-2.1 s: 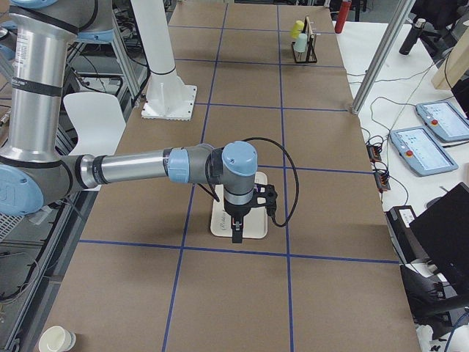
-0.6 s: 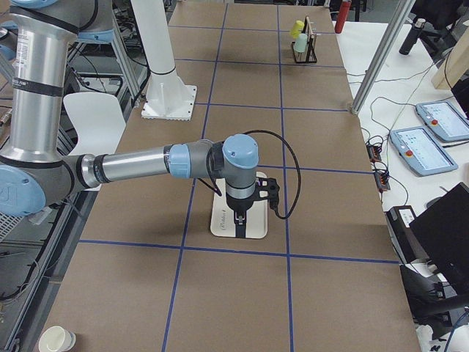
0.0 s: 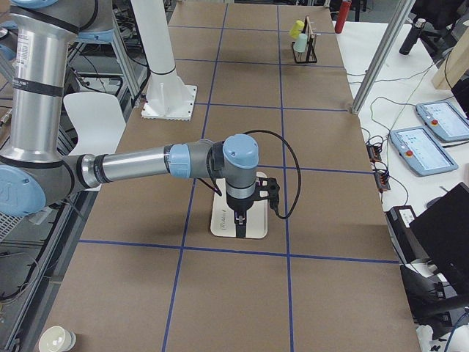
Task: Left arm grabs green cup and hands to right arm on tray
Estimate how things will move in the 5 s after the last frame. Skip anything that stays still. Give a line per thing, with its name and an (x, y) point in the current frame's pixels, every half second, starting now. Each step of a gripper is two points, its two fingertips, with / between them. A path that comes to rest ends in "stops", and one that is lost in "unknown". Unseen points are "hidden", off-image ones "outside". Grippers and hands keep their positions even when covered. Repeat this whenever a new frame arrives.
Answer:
pale green cup: (300, 43) (300, 43) (300, 43) (300, 43) (300, 43) (301, 41) (303, 38) (304, 36) (303, 28) (301, 21) (293, 33)
robot's left gripper: outside (294, 1)/(291, 7) (296, 21)/(294, 29) (298, 31)/(296, 39) (301, 36)/(299, 44) (301, 38)/(299, 46) (301, 39)/(300, 45) (304, 33)/(303, 39) (303, 23)/(301, 28) (300, 17)/(299, 22) (293, 31)/(294, 35)
robot's right gripper: (239, 210)/(240, 234) (239, 210)/(240, 235) (239, 210)/(240, 235) (239, 210)/(240, 235) (239, 210)/(240, 235) (239, 211)/(240, 235) (239, 211)/(240, 235) (239, 211)/(240, 235) (239, 209)/(240, 234) (244, 198)/(247, 223) (260, 174)/(260, 198)

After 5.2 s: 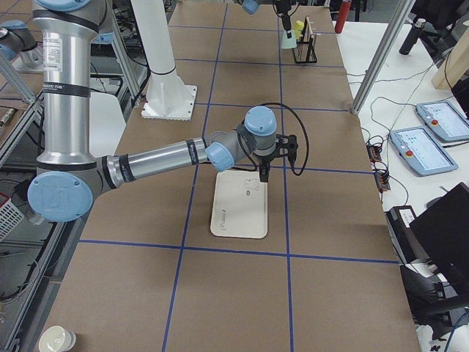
pale green cup: (289, 40) (277, 40) (266, 40) (257, 35) (248, 29) (246, 24) (240, 26) (237, 26) stops
robot's left gripper: (288, 37)/(289, 40) (278, 42)/(280, 40) (266, 42)/(267, 37) (255, 43)/(256, 36) (248, 33)/(250, 23) (247, 27)/(250, 15) (240, 30)/(244, 18) (235, 34)/(238, 23) stops
robot's right gripper: (267, 155)/(265, 177) (273, 113)/(268, 133) (264, 82)/(262, 103) (256, 60)/(254, 82) (244, 40)/(242, 62) (235, 30)/(233, 49) (236, 27)/(233, 45) (240, 19)/(237, 38) (241, 15)/(237, 33) stops

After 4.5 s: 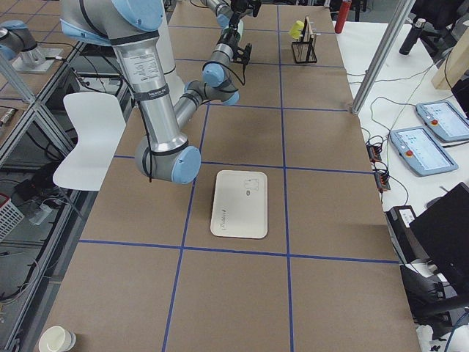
pale green cup: (234, 27) (234, 27) (234, 27) (234, 28) (236, 31) (242, 37) hidden hidden hidden hidden (254, 178)
robot's left gripper: (234, 35)/(237, 24) (233, 35)/(237, 24) (234, 35)/(237, 24) (233, 34)/(237, 22) (235, 34)/(238, 18) (237, 38)/(240, 23) (242, 40)/(245, 27) (254, 45)/(257, 37) (265, 46)/(264, 45) (276, 33)/(272, 36) (277, 14)/(271, 20)
robot's right gripper: (239, 15)/(236, 33) (238, 16)/(235, 34) (238, 16)/(236, 32) (238, 24)/(237, 25) (237, 24)/(237, 25) (247, 34)/(247, 35) (265, 60)/(264, 61) (273, 81)/(273, 82) (277, 103)/(277, 104) (267, 139)/(267, 139) (252, 173)/(252, 174)

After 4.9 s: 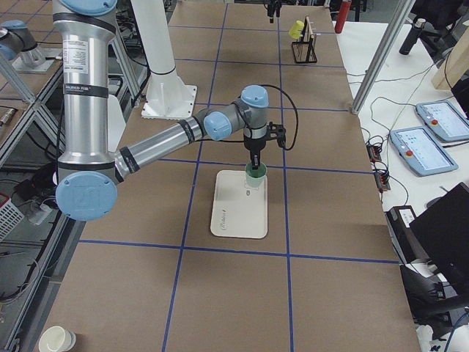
pale green cup: (256, 175) (247, 188) (239, 198) (243, 193) (244, 191) (244, 191) (244, 191) hidden hidden hidden hidden
robot's left gripper: (277, 19)/(272, 25) outside/(270, 5) outside outside outside outside outside outside outside stops
robot's right gripper: (255, 166)/(255, 167) (244, 184)/(244, 185) (239, 191)/(239, 192) (243, 186)/(243, 187) (245, 180)/(245, 185) (247, 169)/(247, 185) (248, 174)/(251, 192) (246, 187)/(252, 208) (237, 212)/(242, 236) (226, 222)/(229, 247) (226, 222)/(229, 247)

